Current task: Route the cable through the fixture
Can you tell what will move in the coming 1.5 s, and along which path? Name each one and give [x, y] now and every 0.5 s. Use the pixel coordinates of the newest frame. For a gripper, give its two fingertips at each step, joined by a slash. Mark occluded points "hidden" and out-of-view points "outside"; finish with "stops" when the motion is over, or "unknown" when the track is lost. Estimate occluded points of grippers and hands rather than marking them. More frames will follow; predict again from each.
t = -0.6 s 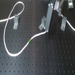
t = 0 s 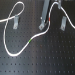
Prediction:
white cable with colored markers: [31, 25] [30, 26] [30, 27] [30, 27]
robot gripper: [59, 9]/[60, 8] [58, 13]/[59, 12] [57, 19]/[58, 18] [60, 22]/[61, 21]

